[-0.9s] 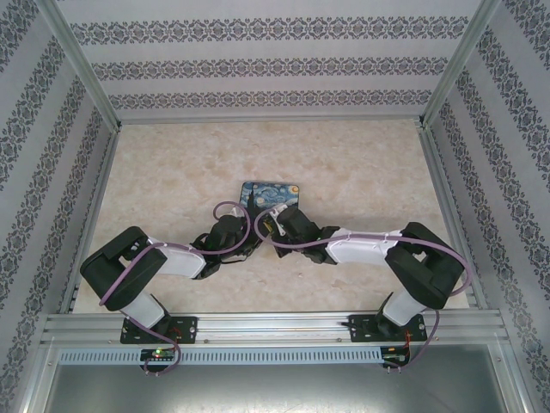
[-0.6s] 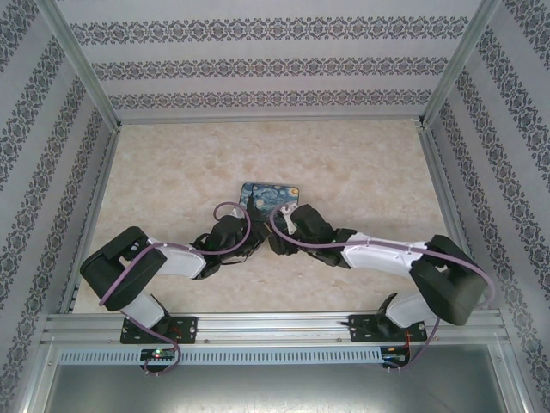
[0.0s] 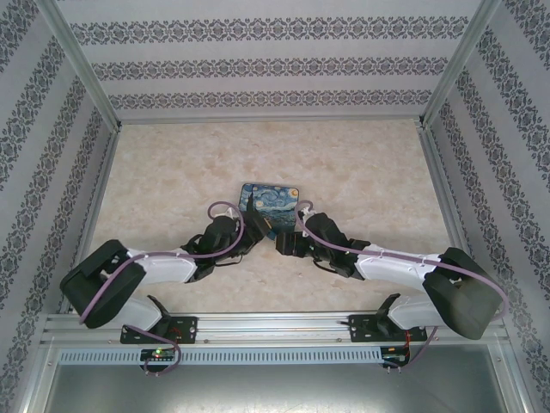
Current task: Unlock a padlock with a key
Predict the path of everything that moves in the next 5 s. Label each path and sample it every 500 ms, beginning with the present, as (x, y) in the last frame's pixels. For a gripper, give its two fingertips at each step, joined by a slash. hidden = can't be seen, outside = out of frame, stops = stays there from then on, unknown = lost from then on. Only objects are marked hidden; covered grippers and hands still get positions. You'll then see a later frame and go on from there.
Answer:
small blue padlock: (272, 234) (268, 230) (270, 229) (269, 229) (270, 229) (273, 229) (275, 229) (278, 229) (279, 229) (285, 222) (290, 213)
small silver keys on a ring: hidden (275, 243) (275, 241) (275, 242) (275, 242) (272, 242) (272, 242) (272, 242) (272, 242) (280, 233) (285, 224)
robot's left gripper: (261, 235)/(271, 225) (236, 224)/(254, 210) (230, 220)/(251, 207) (231, 220)/(252, 207) (232, 222)/(253, 209) (232, 222)/(253, 209) (227, 212)/(252, 203) (228, 213)/(256, 209) (230, 216)/(258, 213) (234, 215)/(260, 212) (241, 213)/(264, 210)
robot's right gripper: (277, 240)/(292, 239) (271, 226)/(286, 227) (271, 221)/(282, 221) (271, 233)/(281, 232) (268, 231)/(277, 230) (271, 231)/(272, 231) (273, 232)/(274, 232) (276, 231)/(277, 231) (277, 231)/(278, 232) (283, 225)/(284, 225) (288, 211)/(289, 212)

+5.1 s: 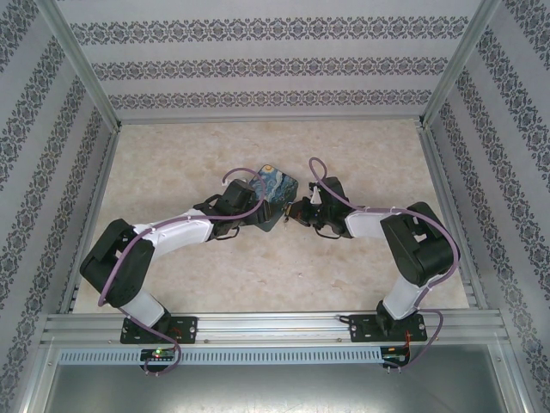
small blue padlock: (291, 212) (292, 212) (302, 208) (317, 211) (331, 219) stops
small silver keys on a ring: (286, 222) (287, 222) (295, 217) (309, 218) (322, 225) stops
robot's left gripper: (241, 213)/(265, 210) (245, 213)/(267, 210) (246, 212)/(267, 209) (245, 212)/(267, 209) (241, 215)/(266, 212) (229, 214)/(259, 212) (179, 194)/(212, 188) (150, 190)/(183, 186) (161, 200)/(191, 199) (166, 193)/(196, 193) (165, 193)/(194, 193)
robot's right gripper: (289, 212)/(290, 212) (290, 212)/(290, 212) (295, 196)/(296, 197) (319, 212)/(319, 212) (335, 212)/(344, 222) (337, 204)/(349, 217) (354, 175)/(378, 189) (376, 183)/(407, 192) (367, 188)/(397, 193) (357, 189)/(386, 190) (357, 185)/(387, 185)

